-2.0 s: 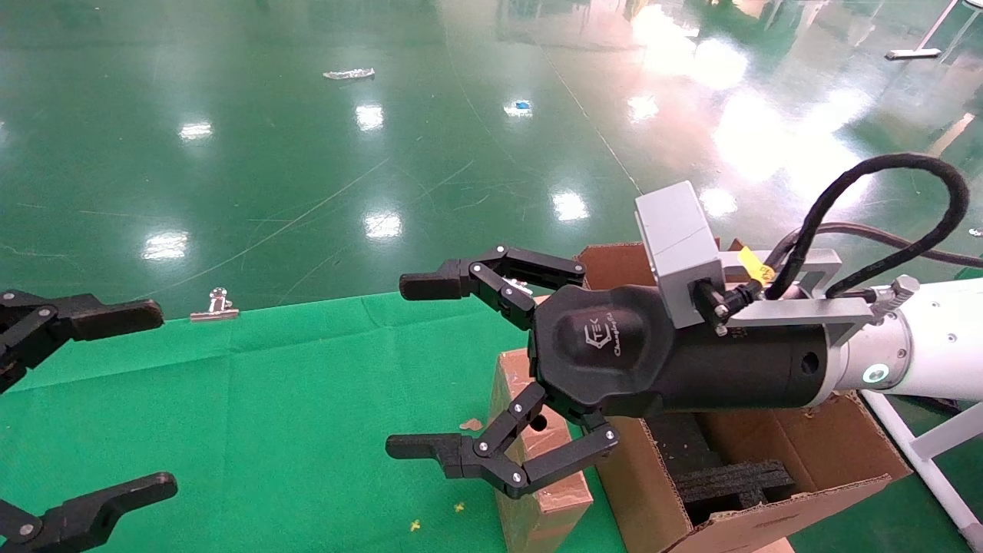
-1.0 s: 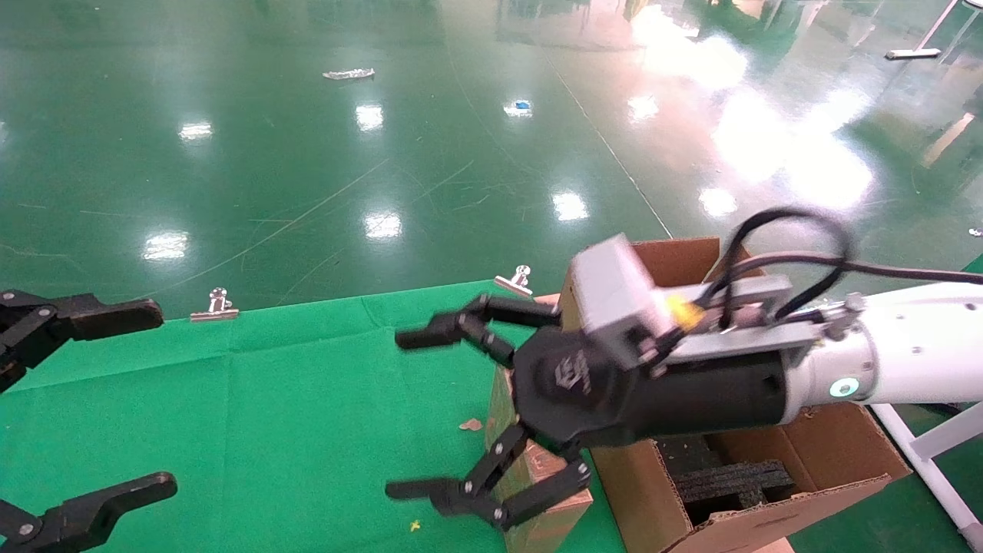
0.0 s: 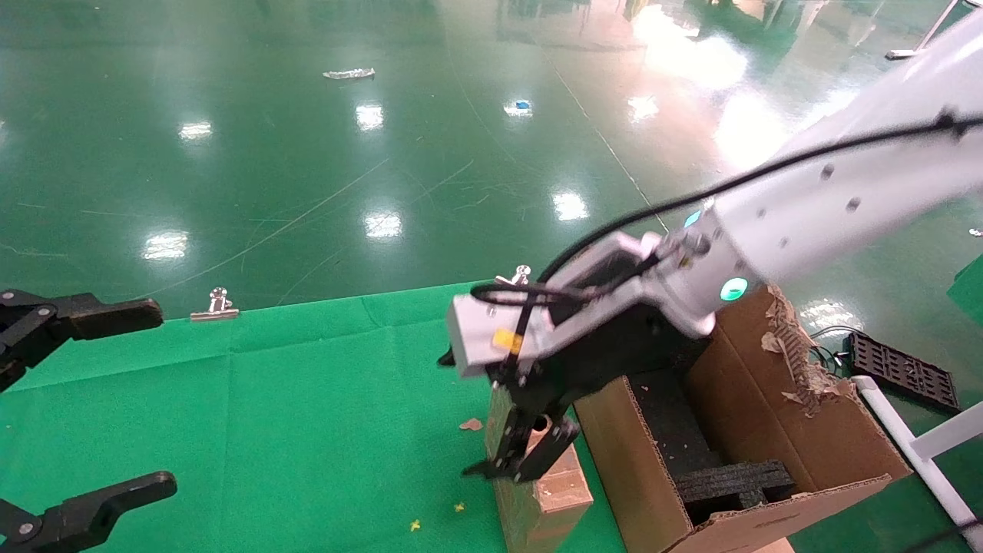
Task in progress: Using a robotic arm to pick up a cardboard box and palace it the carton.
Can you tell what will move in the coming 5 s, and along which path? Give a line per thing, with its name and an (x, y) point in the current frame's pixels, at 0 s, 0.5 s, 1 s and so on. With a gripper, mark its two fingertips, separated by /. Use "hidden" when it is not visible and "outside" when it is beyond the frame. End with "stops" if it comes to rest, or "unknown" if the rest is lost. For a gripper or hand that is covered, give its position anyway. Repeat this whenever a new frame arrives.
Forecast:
small brown cardboard box: (533, 455) (533, 455) (533, 455) (533, 455) (533, 455) (540, 453) (548, 452) (572, 240) (736, 230) (783, 333) (773, 373)
robot's left gripper: outside/(35, 389) outside/(35, 389) outside/(35, 389) outside/(35, 389) outside/(35, 389) outside/(38, 390) (63, 532)/(56, 402) (83, 484)/(79, 431) (86, 462)/(85, 449) (86, 465)/(84, 446) (80, 495)/(75, 423)
robot's right gripper: (478, 480)/(456, 396) (551, 462)/(525, 386) (569, 454)/(560, 380) (527, 442)/(564, 393) (519, 456)/(559, 412) (527, 465)/(562, 422) (538, 452)/(561, 423) (565, 274)/(576, 263) (732, 219)/(743, 213) (775, 315)/(786, 311) (771, 362)/(782, 359)

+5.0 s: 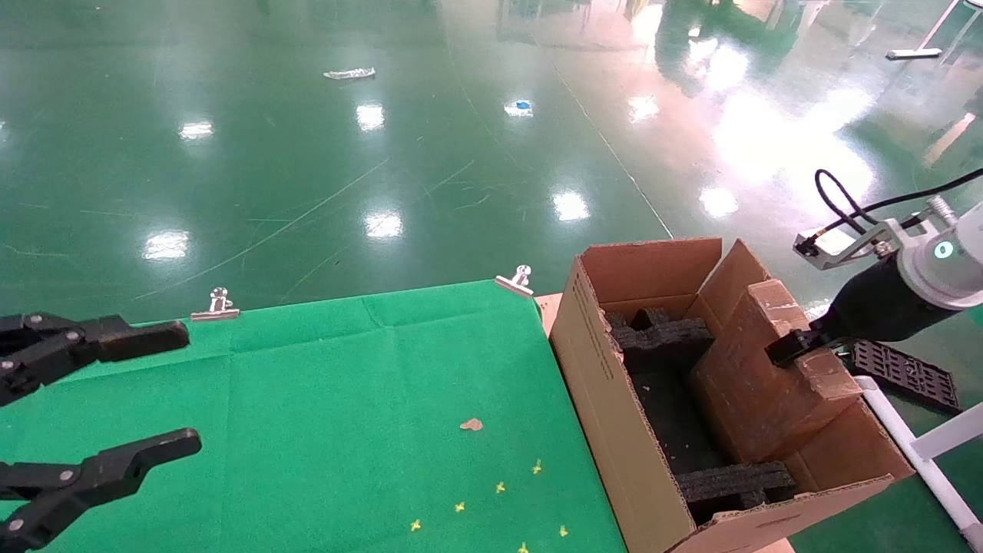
small brown cardboard box: (773, 373) (748, 390) (738, 394) (726, 400) (714, 407) stops
robot's left gripper: (80, 495)/(75, 423) (58, 540)/(51, 398) outside/(37, 389) stops
robot's right gripper: (771, 362)/(782, 359) (742, 388)/(752, 385) (732, 398)/(741, 395) (736, 399)/(750, 394) (731, 388)/(761, 378) (715, 291)/(758, 277) (699, 190)/(743, 169) (601, 212)/(635, 183) (509, 260)/(535, 218) (446, 322)/(464, 255) (413, 419)/(420, 307)

